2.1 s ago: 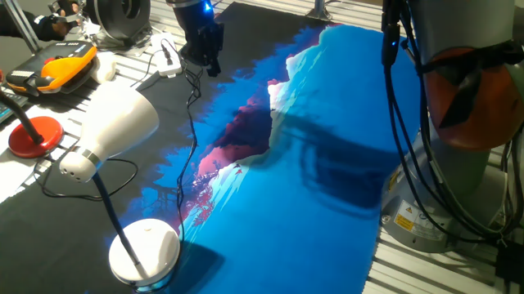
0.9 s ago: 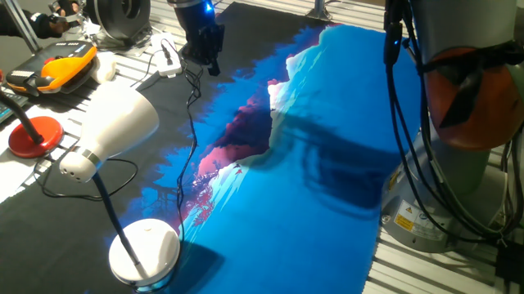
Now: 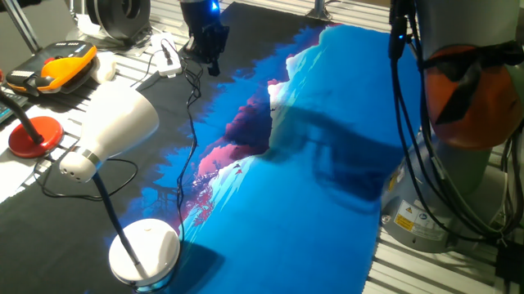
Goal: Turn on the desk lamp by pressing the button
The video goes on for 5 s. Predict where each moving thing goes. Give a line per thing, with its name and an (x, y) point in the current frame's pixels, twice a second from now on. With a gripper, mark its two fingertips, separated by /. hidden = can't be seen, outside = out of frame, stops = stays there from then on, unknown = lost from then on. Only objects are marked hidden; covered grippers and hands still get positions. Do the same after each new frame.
gripper: (215, 74)/(215, 74) (215, 74)/(215, 74) (206, 82)/(206, 82) (202, 112)/(202, 112) (198, 139)/(198, 139) (191, 147)/(191, 147) (191, 147)/(191, 147) (190, 151)/(190, 151) (185, 166)/(185, 166) (180, 181)/(180, 181) (174, 190)/(174, 190)

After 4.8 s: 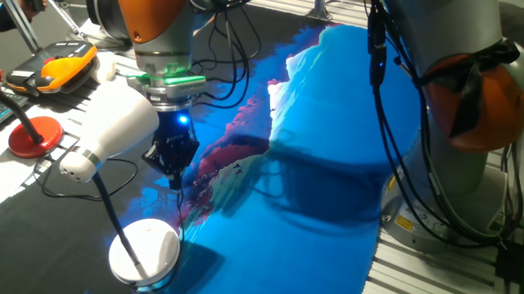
gripper: (176, 187)/(176, 187) (171, 197)/(171, 197) (169, 201)/(169, 201) (164, 204)/(164, 204) (164, 204)/(164, 204) (164, 204)/(164, 204) (164, 204)/(164, 204) (161, 209)/(161, 209) (156, 216)/(156, 216) (152, 219)/(152, 219) (150, 223)/(150, 223)

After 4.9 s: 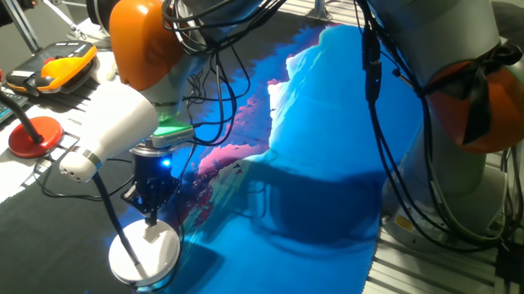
gripper: (150, 223)/(150, 223) (149, 225)/(149, 225) (149, 227)/(149, 227) (148, 228)/(148, 228) (147, 230)/(147, 230) (147, 232)/(147, 232) (149, 225)/(149, 225) (153, 219)/(153, 219) (160, 212)/(160, 212) (167, 196)/(167, 196) (174, 184)/(174, 184)

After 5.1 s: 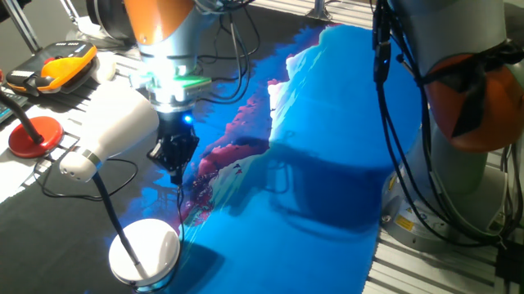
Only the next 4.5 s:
gripper: (176, 183)/(176, 183) (180, 175)/(180, 175) (181, 175)/(181, 175) (181, 175)/(181, 175) (181, 175)/(181, 175) (190, 156)/(190, 156) (197, 140)/(197, 140) (200, 129)/(200, 129) stops

